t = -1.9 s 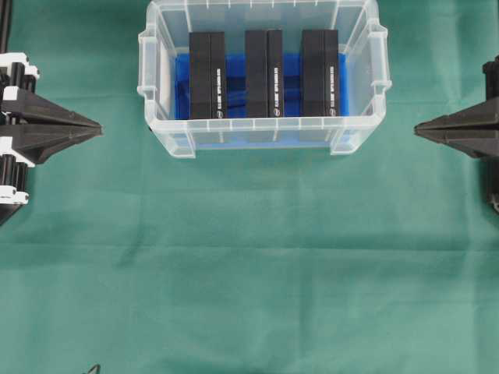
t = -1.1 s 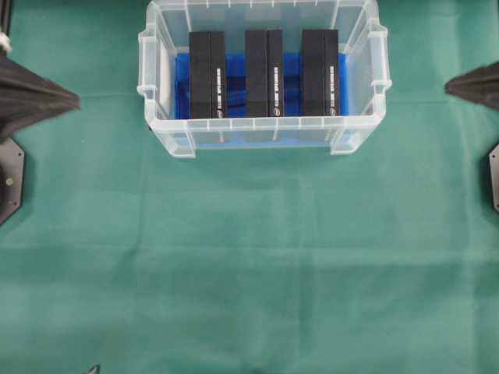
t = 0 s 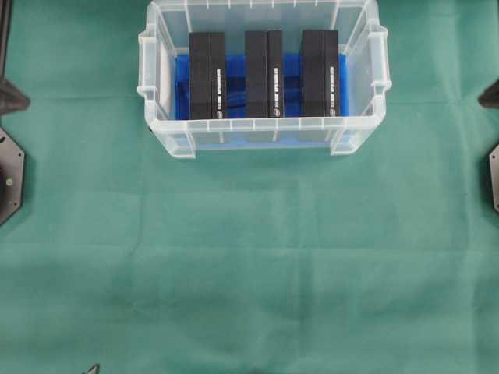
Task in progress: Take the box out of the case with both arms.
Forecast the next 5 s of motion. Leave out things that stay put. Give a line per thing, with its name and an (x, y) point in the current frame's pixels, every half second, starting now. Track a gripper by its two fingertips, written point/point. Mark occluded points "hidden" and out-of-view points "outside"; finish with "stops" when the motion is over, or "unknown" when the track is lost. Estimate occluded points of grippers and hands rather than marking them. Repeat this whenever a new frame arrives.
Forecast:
robot's left gripper: (25, 99)/(24, 105) outside outside outside outside outside outside/(7, 68) outside/(32, 76) outside/(24, 77) outside/(30, 76) (26, 59)/(96, 63)
robot's right gripper: (487, 107)/(487, 104) outside outside outside outside outside (486, 37)/outside (461, 40)/outside (461, 39)/outside (462, 39)/outside (387, 34)/(452, 33)

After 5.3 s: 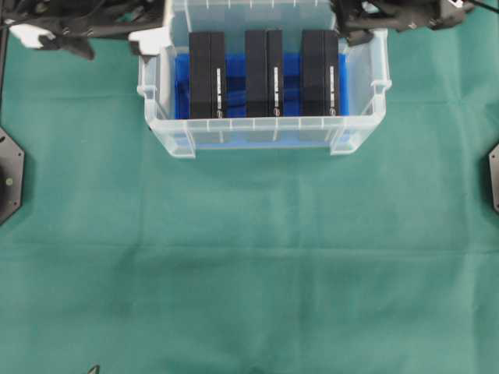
robot's left gripper: (83, 48)/(151, 54) (143, 35)/(209, 44) (156, 37)/(221, 43) (160, 37)/(224, 42) (164, 37)/(228, 41) (167, 37)/(230, 41) (166, 37)/(230, 41) (166, 38)/(229, 42) (164, 44)/(226, 49) (173, 56)/(231, 60) (179, 69)/(233, 73)
robot's right gripper: (341, 34)/(405, 30) (310, 34)/(374, 30) (302, 33)/(365, 32) (298, 30)/(361, 29) (298, 30)/(361, 29) (298, 30)/(361, 29) (298, 30)/(361, 29) (298, 31)/(361, 29) (300, 41)/(362, 38) (301, 55)/(360, 51) (302, 67)/(359, 64)

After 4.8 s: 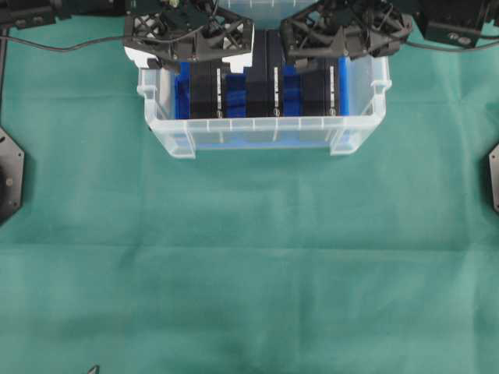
black rectangular box: (208, 86) (209, 86) (210, 86) (210, 86) (204, 87) (201, 87) (198, 87) (201, 79) (199, 50) (187, 19) (176, 7)
black rectangular box: (319, 84) (317, 84) (314, 84) (313, 84) (314, 85) (314, 85) (315, 85) (325, 69) (337, 41) (348, 17) (356, 5)
robot's left gripper: (173, 66)/(229, 71) (179, 72)/(232, 75) (177, 77)/(229, 79) (173, 83)/(220, 86) (172, 83)/(211, 88) (171, 83)/(210, 88) (172, 83)/(211, 87) (177, 65)/(218, 70) (175, 25)/(222, 28) outside outside
robot's right gripper: (301, 62)/(359, 58) (298, 72)/(354, 70) (293, 85)/(347, 83) (295, 86)/(345, 84) (302, 79)/(339, 79) (303, 78)/(340, 79) (304, 78)/(341, 79) (313, 58)/(353, 58) (313, 20)/(357, 20) outside outside

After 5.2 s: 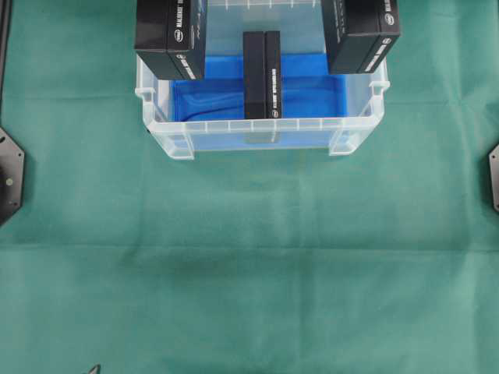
black rectangular box: (173, 6) (173, 6) (172, 6) (172, 5) (172, 5) (176, 18) (182, 55) (186, 159) (170, 232) (170, 237) (170, 238)
black rectangular box: (359, 2) (358, 1) (357, 0) (356, 0) (356, 0) (356, 14) (354, 51) (352, 134) (359, 206) (359, 209) (359, 211)
robot's left gripper: outside outside outside outside outside outside (149, 20)/(208, 24) (148, 144)/(208, 148) (130, 219)/(191, 222) (128, 226)/(189, 228) (129, 227)/(190, 228)
robot's right gripper: outside outside outside outside outside outside (331, 26)/(387, 22) (329, 119)/(387, 114) (338, 198)/(397, 193) (337, 204)/(396, 199) (337, 205)/(397, 199)

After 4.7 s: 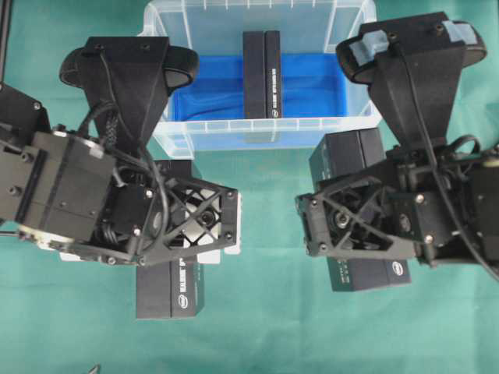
black rectangular box: (170, 238) (170, 238) (170, 238) (170, 238) (170, 239) (174, 242) (185, 246) (196, 253) (205, 256) (212, 256) (210, 256)
black rectangular box: (359, 210) (359, 211) (357, 213) (357, 213) (355, 215) (345, 223) (326, 238) (317, 243) (314, 234) (331, 234) (333, 233)
robot's left gripper: (128, 227)/(189, 228) (129, 227)/(190, 229) (129, 227)/(190, 229) (129, 227)/(190, 229) (128, 227)/(188, 229) (140, 231)/(195, 234) (159, 240)/(204, 240) (171, 250)/(212, 250) (179, 253)/(219, 255) (173, 250)/(227, 256) (172, 241)/(224, 244)
robot's right gripper: (337, 204)/(396, 199) (337, 206)/(396, 200) (335, 207)/(394, 202) (335, 207)/(394, 202) (335, 207)/(394, 202) (323, 219)/(377, 212) (308, 237)/(353, 231) (304, 243)/(343, 237) (295, 233)/(334, 227) (311, 232)/(355, 230) (308, 230)/(364, 229)

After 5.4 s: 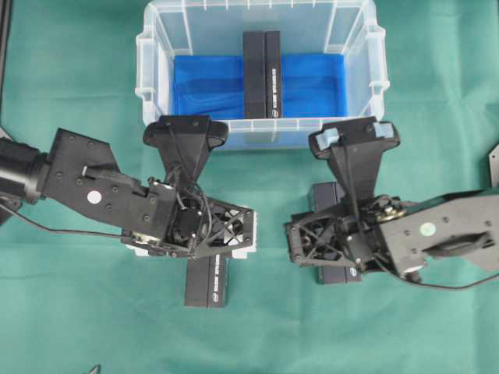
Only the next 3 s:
robot's left gripper: (175, 235)/(230, 237) (162, 210)/(226, 212) (151, 185)/(223, 187) (151, 184)/(222, 186) (150, 184)/(221, 187) (78, 181)/(151, 185) outside/(66, 173)
robot's right gripper: (307, 229)/(365, 226) (329, 201)/(395, 195) (339, 178)/(412, 170) (341, 177)/(415, 170) (342, 178)/(415, 169) (417, 169)/(492, 158) (490, 147)/outside

